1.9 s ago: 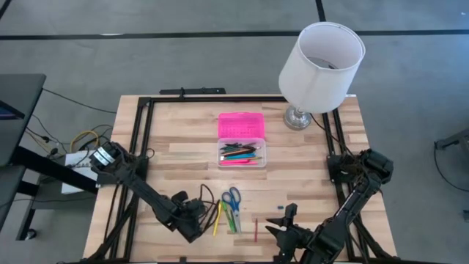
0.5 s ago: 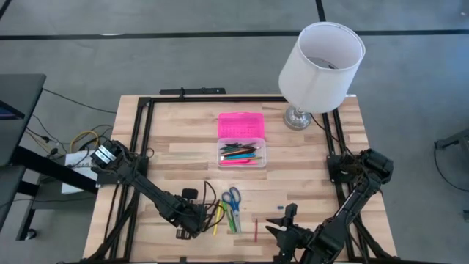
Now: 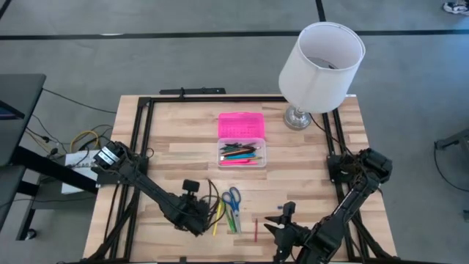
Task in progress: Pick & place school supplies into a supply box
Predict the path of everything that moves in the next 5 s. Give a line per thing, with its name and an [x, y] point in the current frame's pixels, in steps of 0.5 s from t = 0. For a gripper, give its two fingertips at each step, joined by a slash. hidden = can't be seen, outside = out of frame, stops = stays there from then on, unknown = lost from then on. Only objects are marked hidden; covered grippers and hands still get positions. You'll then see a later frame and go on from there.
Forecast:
robot's left gripper: [192, 201]/[192, 202] [214, 158]/[214, 159] [235, 151]/[235, 152] [236, 153]/[236, 153] [235, 150]/[235, 155] [216, 187]/[215, 191] [196, 214]/[195, 218] [187, 228]/[187, 233] stops
robot's right gripper: [264, 224]/[265, 218] [263, 222]/[264, 216] [264, 222]/[264, 216] [264, 222]/[264, 216] [264, 222]/[265, 216] [278, 218]/[278, 212] [282, 212]/[283, 207] [279, 209]/[280, 204] [280, 208]/[280, 206] [276, 207]/[276, 207] [255, 177]/[255, 177]

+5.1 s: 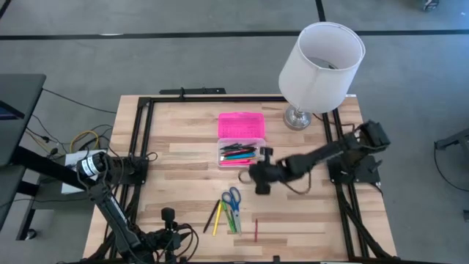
black pen: [211, 216] [211, 216] [211, 216] [211, 216] [211, 216] hidden [210, 216] [210, 216] [208, 213] [205, 210] [204, 210]
robot's left gripper: [190, 227]/[191, 232] [190, 228]/[190, 233] [193, 215]/[194, 220] [203, 197]/[204, 201] [204, 209]/[203, 214] [215, 218]/[213, 222] [218, 211]/[216, 214] [218, 207]/[216, 210] [215, 202]/[214, 205] [207, 193]/[206, 196] [198, 187]/[197, 191]
robot's right gripper: [252, 168]/[252, 168] [257, 155]/[257, 153] [257, 156]/[257, 151] [257, 171]/[257, 166] [267, 188]/[268, 182] [267, 191]/[268, 185] stops

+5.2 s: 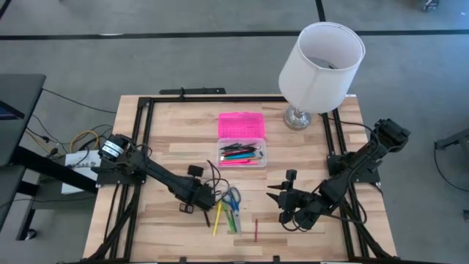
yellow pen: [217, 219] [217, 219] [217, 219] [217, 219] [223, 219] [227, 218] stops
robot's left gripper: [192, 186]/[191, 189] [197, 192]/[196, 195] [204, 203]/[202, 206] [205, 205]/[203, 208] [207, 206]/[205, 208] [203, 205]/[202, 208] [202, 205]/[202, 208] [202, 207]/[202, 210] [201, 211]/[201, 211] [204, 208]/[204, 212] [204, 208]/[204, 209]

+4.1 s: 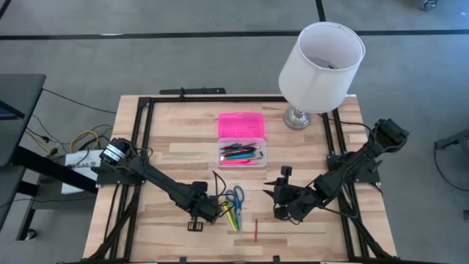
robot's left gripper: [202, 210]/[202, 210] [205, 207]/[204, 211] [204, 208]/[204, 209] [205, 207]/[204, 208] [205, 209]/[205, 209] [205, 209]/[205, 210] [219, 179]/[219, 180] [236, 150]/[236, 152] [240, 150]/[241, 152] [238, 146]/[239, 151] [231, 153]/[231, 160]

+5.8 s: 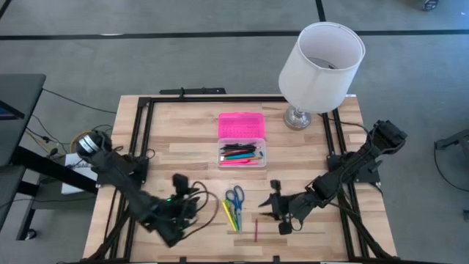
robot's right gripper: [259, 213]/[258, 207] [251, 233]/[250, 227] [249, 231]/[251, 226] [256, 228]/[260, 225] [257, 227]/[260, 223] [255, 227]/[259, 223] [255, 231]/[258, 228] [253, 232]/[257, 228] [254, 232]/[258, 229] [260, 232]/[262, 227] [265, 225]/[266, 220]

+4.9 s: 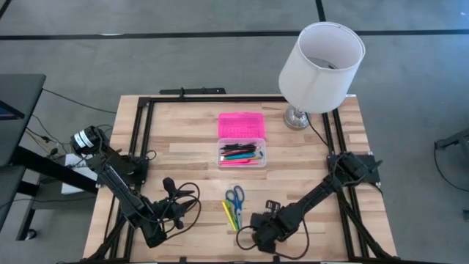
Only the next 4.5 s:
robot's right gripper: [264, 227]/[265, 222] [266, 219]/[266, 216] [267, 216]/[267, 215] [267, 216]/[267, 215] [260, 207]/[260, 207] [251, 179]/[251, 179] [237, 160]/[237, 160] [234, 154]/[234, 153] stops

